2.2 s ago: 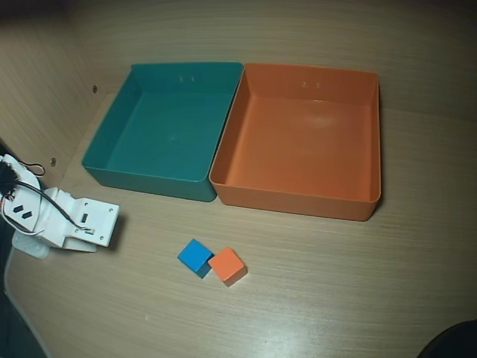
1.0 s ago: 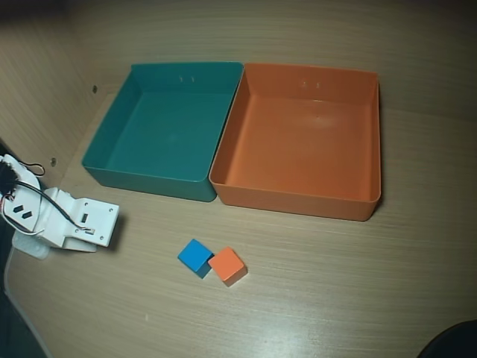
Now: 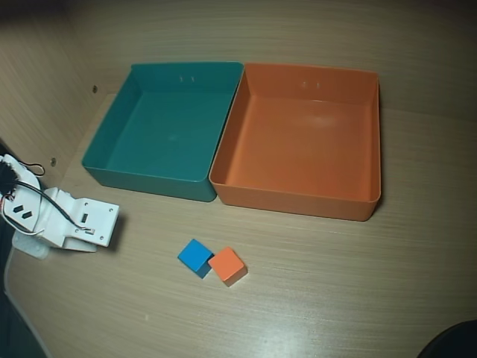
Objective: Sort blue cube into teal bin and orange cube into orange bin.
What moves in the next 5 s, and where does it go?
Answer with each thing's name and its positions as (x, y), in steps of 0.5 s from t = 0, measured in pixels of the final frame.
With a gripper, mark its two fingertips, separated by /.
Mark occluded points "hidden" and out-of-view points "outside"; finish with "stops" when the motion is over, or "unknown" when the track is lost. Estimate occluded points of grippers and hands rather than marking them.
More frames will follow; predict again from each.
gripper: (94, 253)/(95, 252) (95, 253)/(95, 252) (84, 243)/(100, 209) (107, 242)/(126, 202) (157, 279)/(182, 237) (172, 276)/(200, 240) (183, 264)/(211, 231) (196, 271)/(225, 238) (196, 272)/(215, 252) (196, 275)/(209, 261) (187, 227)/(201, 205)

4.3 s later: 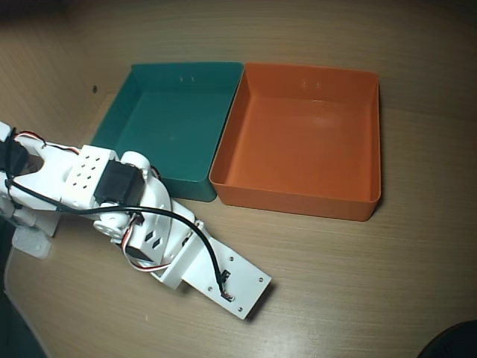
blue cube: hidden hidden hidden (176, 82) (133, 119) (157, 128) (162, 133) (167, 138) (170, 141) stops
gripper: (196, 272)/(209, 258) (196, 265)/(210, 247) (188, 154)/(194, 132) (182, 93)/(179, 80) (142, 126)/(138, 115) (166, 132)/(161, 121) (167, 130)/(156, 104) (170, 134)/(164, 118) (171, 135)/(170, 135) (205, 170)/(205, 169) (253, 247)/(259, 225)

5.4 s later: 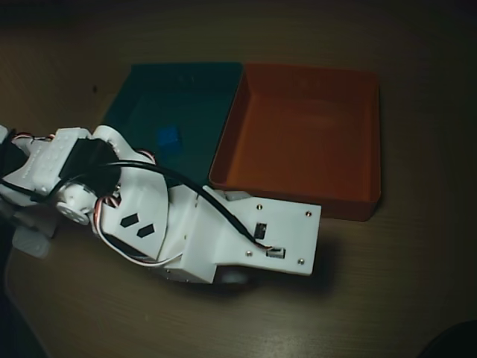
orange cube: hidden hidden hidden hidden (252, 272) (257, 176) (265, 122) (277, 114) (284, 130) (284, 140) (283, 150)
gripper: (250, 277)/(267, 225) (242, 308)/(252, 262) (240, 310)/(247, 273) (240, 311)/(244, 293) (245, 305)/(250, 284) (260, 199)/(262, 178) (260, 135)/(259, 117) (287, 140)/(284, 123) (288, 143)/(285, 127) (286, 142)/(278, 103) (288, 144)/(284, 124)

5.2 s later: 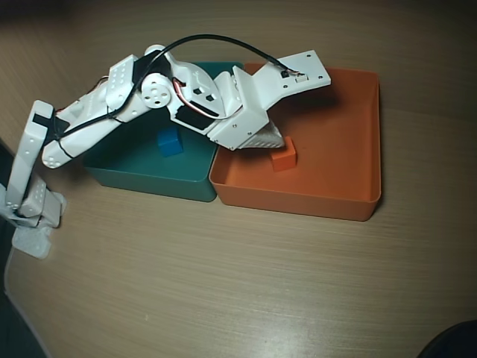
gripper: (287, 143)/(287, 142) (287, 149)/(287, 148) (219, 157)/(219, 157) (117, 155)/(117, 155) (100, 184)/(100, 183) (106, 238)/(107, 237) (106, 252)/(106, 251) (94, 251)/(95, 251) stops

